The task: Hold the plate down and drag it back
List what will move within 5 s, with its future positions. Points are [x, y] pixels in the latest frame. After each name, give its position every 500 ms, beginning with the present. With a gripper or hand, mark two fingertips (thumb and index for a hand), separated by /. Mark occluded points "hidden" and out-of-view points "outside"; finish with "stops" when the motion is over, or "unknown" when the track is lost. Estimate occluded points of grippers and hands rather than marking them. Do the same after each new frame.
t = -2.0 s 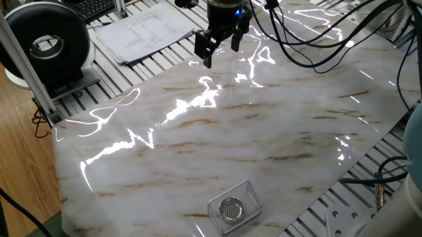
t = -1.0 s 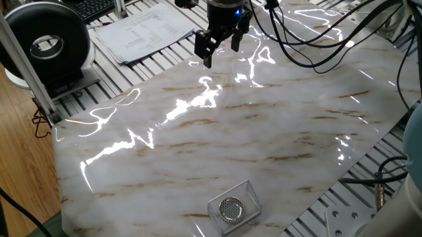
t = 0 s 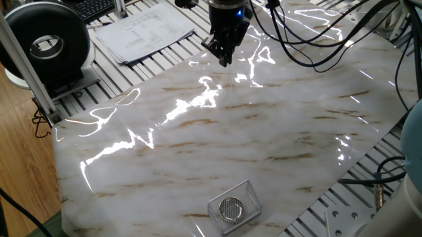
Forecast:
gripper: [224, 65]/[224, 64] [218, 71]/[218, 71] [206, 85]/[206, 84] [202, 94]/[202, 94] [206, 94]/[207, 93] [215, 99]/[215, 99] [221, 104]/[222, 104] [215, 120]/[215, 120] [210, 151]/[211, 151] [219, 163]/[220, 162] [218, 179]/[219, 179]

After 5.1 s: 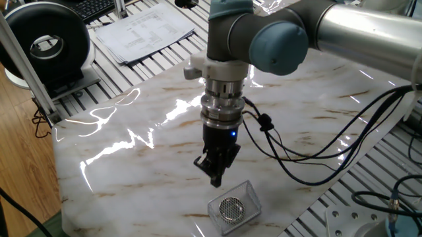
gripper: [216, 185]/[216, 185] [223, 191]/[223, 191] [227, 194]/[227, 194] [229, 198]/[229, 197] [229, 200]/[229, 200] stops

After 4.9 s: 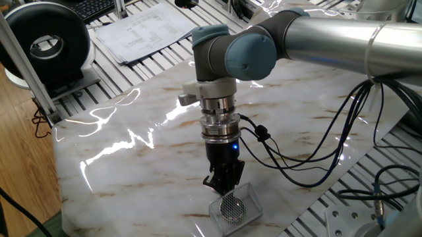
small round metal dish: [233, 209] [231, 203] [229, 199] [228, 196] [228, 196] [228, 196] [228, 196] [226, 191] [223, 181] [220, 170] [219, 168]
gripper: [229, 203]/[229, 203] [228, 199]/[228, 198] [222, 189]/[223, 189] [220, 179]/[221, 179] [222, 185]/[223, 185] [226, 191]/[226, 191] [227, 191]/[228, 191] [226, 186]/[227, 186] [223, 176]/[223, 176] [219, 163]/[219, 162] [222, 162]/[222, 161]

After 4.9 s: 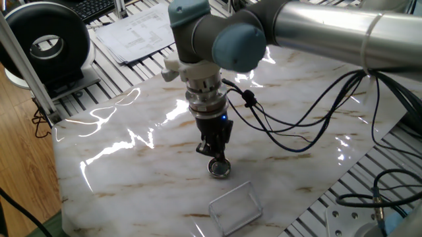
small round metal dish: [219, 168] [220, 168] [220, 168] [220, 168] [218, 164] [215, 158] [212, 151] [212, 150] [212, 150] [212, 150] [226, 192]
human hand: outside outside outside outside outside outside outside outside outside [200, 149]/[206, 151] [200, 186]/[207, 187]
gripper: [220, 160]/[221, 160] [228, 173]/[228, 173] [229, 186]/[229, 185] [228, 185]/[228, 185] [221, 172]/[222, 171] [215, 147]/[215, 146] [211, 136]/[211, 136] [216, 140]/[216, 139] [209, 130]/[210, 130] [202, 126]/[202, 126] [207, 129]/[212, 123]

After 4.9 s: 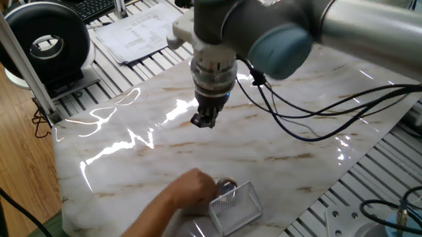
small round metal dish: [226, 190] [229, 201] stops
human hand: [212, 186]/[218, 188] [151, 186]/[163, 184] [133, 194]/[142, 190] [133, 194]/[143, 189] stops
gripper: [207, 129]/[212, 123] [207, 129]/[208, 128] [205, 142]/[205, 142] [199, 145]/[200, 145] [198, 145]/[199, 144] [206, 146]/[207, 146] [207, 155]/[207, 155] [212, 168]/[212, 168] [219, 180]/[219, 179] [221, 189]/[221, 189] [224, 192]/[225, 192]

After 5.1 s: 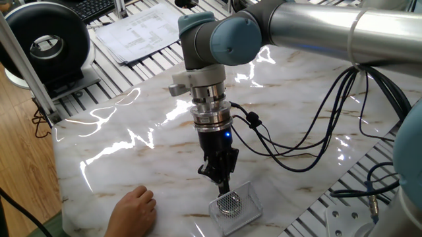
small round metal dish: [229, 203] [229, 203] [229, 203] [229, 203] [226, 197] [222, 189] stops
gripper: [224, 192]/[225, 192] [227, 194]/[227, 193] [228, 195]/[229, 194] [227, 197]/[227, 197] [225, 196]/[225, 196] [222, 188]/[222, 187] [216, 173]/[217, 172] [214, 169]/[215, 169] [219, 183]/[219, 182] [226, 192]/[226, 191] [226, 199]/[227, 199]

